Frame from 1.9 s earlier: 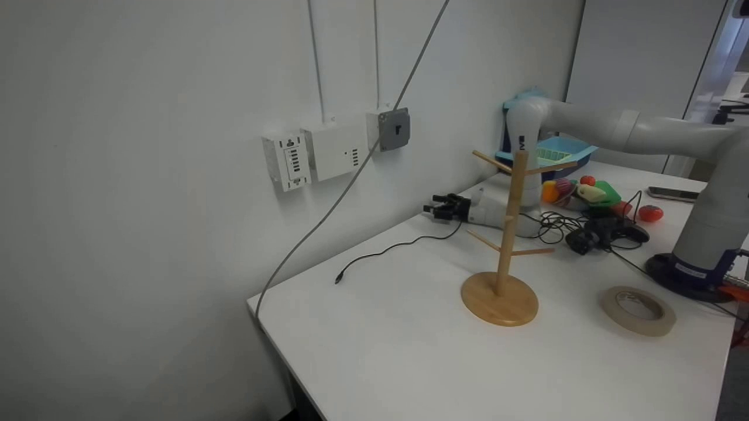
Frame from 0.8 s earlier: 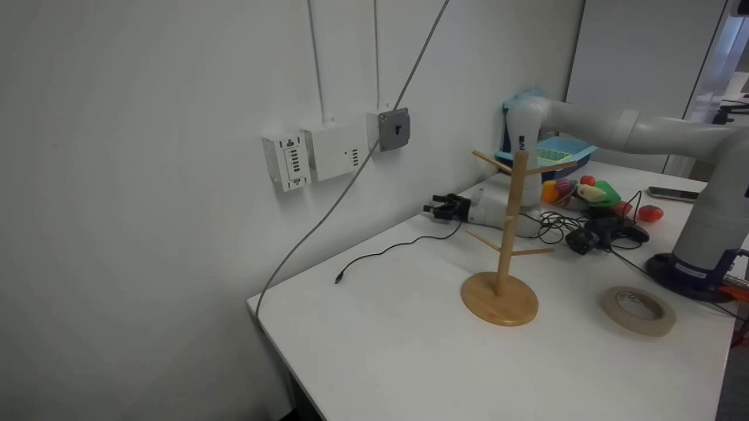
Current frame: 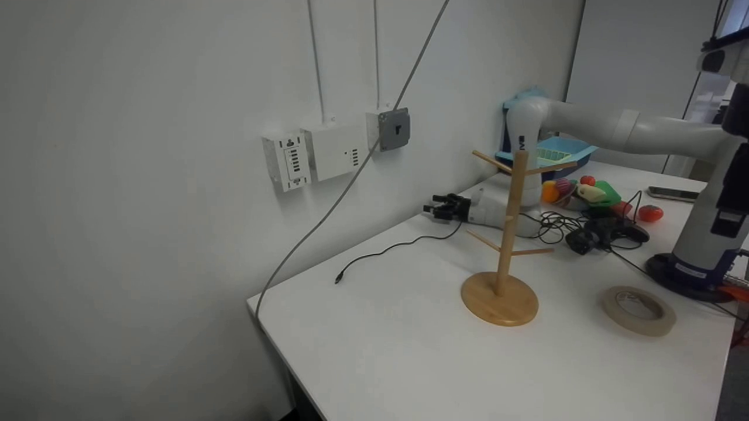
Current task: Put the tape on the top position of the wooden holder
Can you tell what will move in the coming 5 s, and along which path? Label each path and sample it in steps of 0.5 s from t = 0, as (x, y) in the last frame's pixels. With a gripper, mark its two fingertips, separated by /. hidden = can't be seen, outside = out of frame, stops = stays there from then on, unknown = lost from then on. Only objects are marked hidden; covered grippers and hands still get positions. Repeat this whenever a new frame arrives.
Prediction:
gripper: (738, 201)/(723, 230) (721, 233)/(704, 264) (685, 242)/(667, 270) (682, 258)/(664, 287) (665, 279)/(651, 310) (669, 284)/(657, 315) (670, 287)/(657, 317) (667, 291)/(656, 322) (654, 293)/(642, 323) (649, 306)/(637, 335) (645, 316)/(635, 343)

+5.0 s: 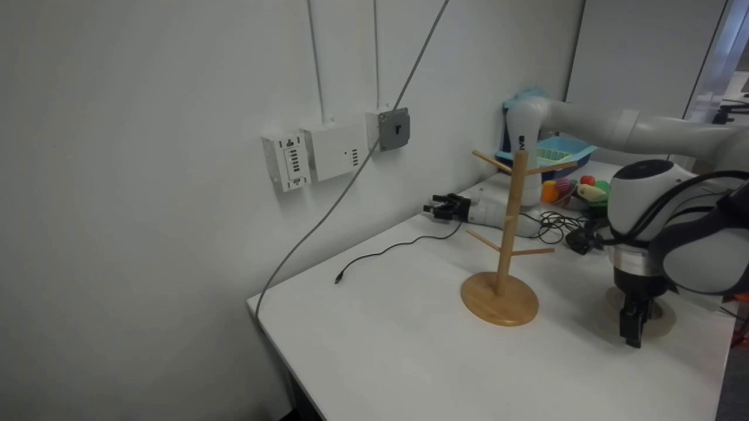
beige masking tape roll: (638, 311) (639, 310) (640, 306) (646, 283) (661, 268) (659, 242) (657, 217) (654, 190) (650, 165) (640, 156) (619, 160)
gripper: (645, 316)/(635, 343) (635, 328)/(632, 338) (634, 318)/(632, 326) (640, 292)/(638, 301) (665, 284)/(666, 294) (682, 272)/(685, 283) (674, 234)/(675, 245) (648, 205)/(646, 215) (643, 177)/(641, 187) (634, 169)/(631, 178) (607, 171)/(603, 180)

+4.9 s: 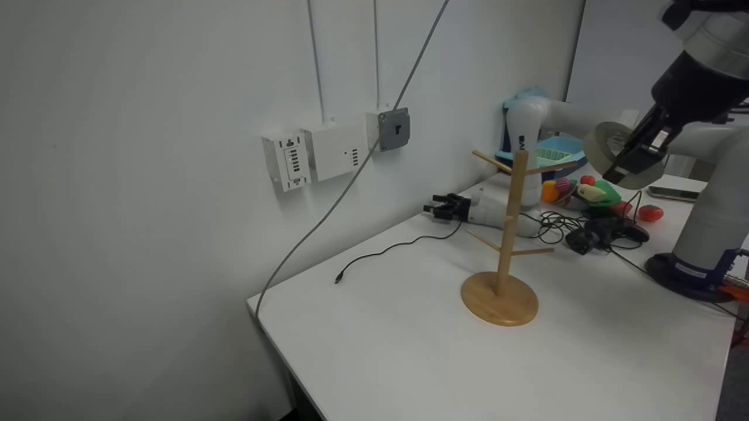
beige masking tape roll: (625, 156) (605, 170) (599, 170) (598, 170) (609, 169) (619, 161) (609, 163) (591, 173) (563, 179) (531, 184) (532, 186)
gripper: (614, 169)/(610, 178) (594, 181)/(589, 189) (586, 179)/(581, 186) (585, 180)/(579, 187) (598, 182)/(592, 188) (608, 169)/(602, 176) (597, 173)/(591, 180) (579, 188)/(573, 195) (568, 189)/(560, 198) (574, 184)/(554, 209) (585, 188)/(562, 216)

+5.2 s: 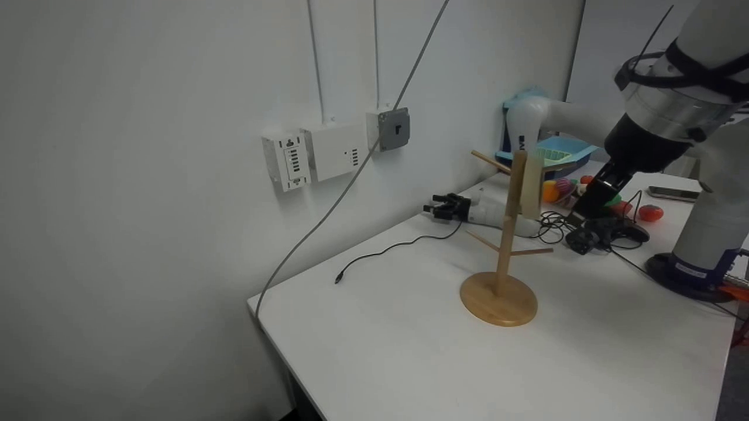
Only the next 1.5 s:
gripper: (596, 193)/(573, 221) (624, 167)/(598, 194) (645, 133)/(616, 159) (655, 130)/(627, 157)

